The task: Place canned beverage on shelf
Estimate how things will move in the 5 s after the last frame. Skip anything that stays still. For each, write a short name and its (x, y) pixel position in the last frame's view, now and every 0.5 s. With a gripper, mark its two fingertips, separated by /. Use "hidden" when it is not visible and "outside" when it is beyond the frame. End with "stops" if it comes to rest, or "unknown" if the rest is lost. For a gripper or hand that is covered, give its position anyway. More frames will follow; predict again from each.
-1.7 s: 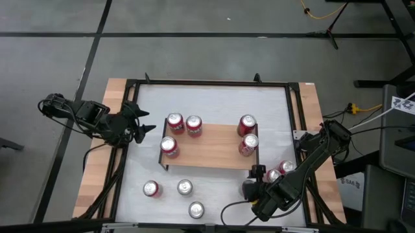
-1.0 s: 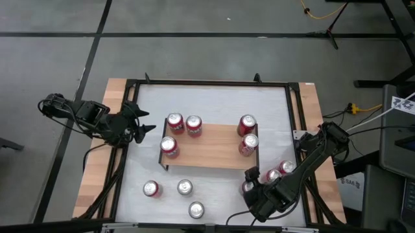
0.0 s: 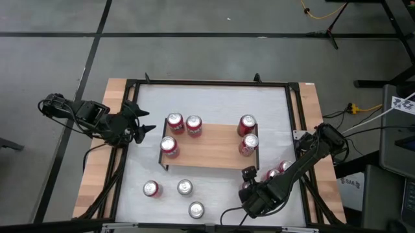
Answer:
red soda can: (246, 188) (245, 193) (244, 197) (243, 188) (241, 172) (244, 172) (249, 170) (249, 163) (248, 159) stops
robot's right gripper: (251, 197)/(245, 181) (249, 197)/(246, 183) (247, 207)/(245, 191) (246, 190)/(245, 173) (243, 175)/(243, 158) (250, 174)/(248, 157) (254, 172)/(252, 156) (254, 166)/(253, 150) (252, 163)/(252, 147) stops

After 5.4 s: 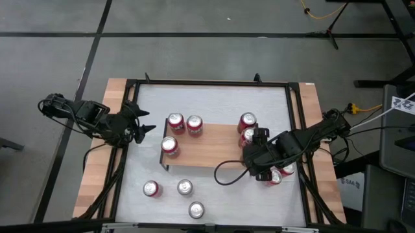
robot's right gripper: (252, 164)/(252, 146) (252, 163)/(252, 145) (252, 164)/(252, 146) (251, 166)/(250, 147) (251, 165)/(251, 147) (252, 165)/(252, 147) (253, 167)/(252, 149) (251, 164)/(251, 146) (252, 165)/(252, 146) (253, 167)/(251, 147) (270, 172)/(266, 151)

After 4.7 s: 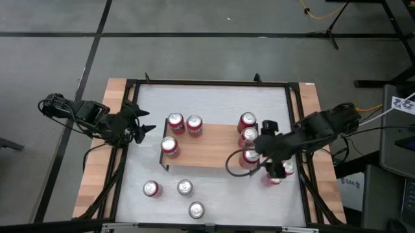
robot's left gripper: (150, 114)/(156, 126) (150, 114)/(156, 126) (154, 117)/(158, 129) (157, 122)/(156, 135) (168, 142)/(158, 159) (185, 174)/(177, 192) (197, 186)/(190, 205) (200, 198)/(198, 216) (203, 198)/(204, 215) (195, 202)/(195, 218) (196, 200)/(196, 217)
robot's right gripper: (257, 165)/(255, 145) (275, 181)/(271, 160) (278, 183)/(275, 164) (279, 185)/(278, 165) (277, 186)/(277, 167) (274, 191)/(274, 171) (273, 192)/(273, 172) (271, 198)/(270, 178) stops

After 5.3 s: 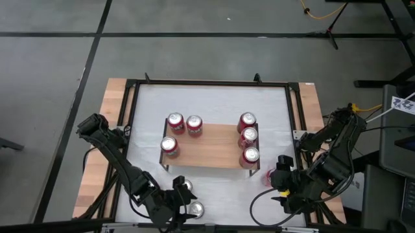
silver soda can: (196, 210) (196, 210) (196, 210) (196, 210) (196, 210) (196, 210) (196, 210) (196, 210) (196, 211) (198, 212) (208, 207)
robot's left gripper: (198, 199)/(198, 215) (198, 198)/(198, 216) (199, 198)/(199, 218) (198, 200)/(199, 220) (199, 201)/(200, 221) (200, 201)/(200, 221) (202, 200)/(200, 221) (202, 201)/(200, 222) (201, 202)/(199, 221) (201, 204)/(199, 219) (211, 202)/(207, 217)

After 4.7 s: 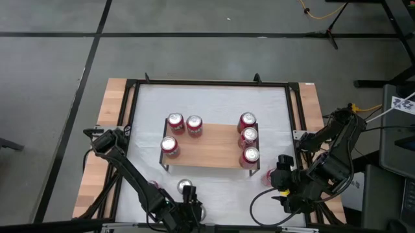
silver soda can: (198, 212) (215, 204) (221, 178) (227, 153) (227, 139) (228, 125) stops
robot's left gripper: (203, 205)/(201, 220) (219, 197)/(215, 212) (230, 171)/(224, 185) (232, 147)/(226, 160) (233, 128)/(229, 142) (232, 117)/(229, 129) (234, 116)/(231, 129) (235, 118)/(231, 130) (236, 116)/(232, 130) (238, 114)/(234, 129) (239, 112)/(235, 128)

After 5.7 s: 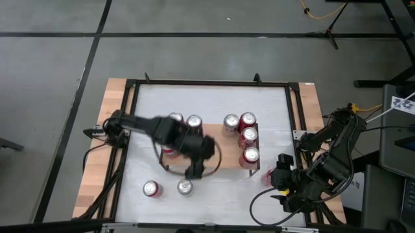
silver soda can: (185, 188) hidden hidden hidden hidden (210, 188) (219, 169) (225, 146) (223, 138) (220, 139) (217, 140)
robot's left gripper: (205, 148)/(205, 166) (191, 170)/(192, 188) (185, 179)/(187, 196) (184, 178)/(186, 194) (187, 180)/(189, 195) (200, 182)/(200, 196) (220, 162)/(219, 177) (225, 136)/(225, 149) (222, 130)/(221, 143) (221, 132)/(217, 145) (218, 134)/(212, 146)

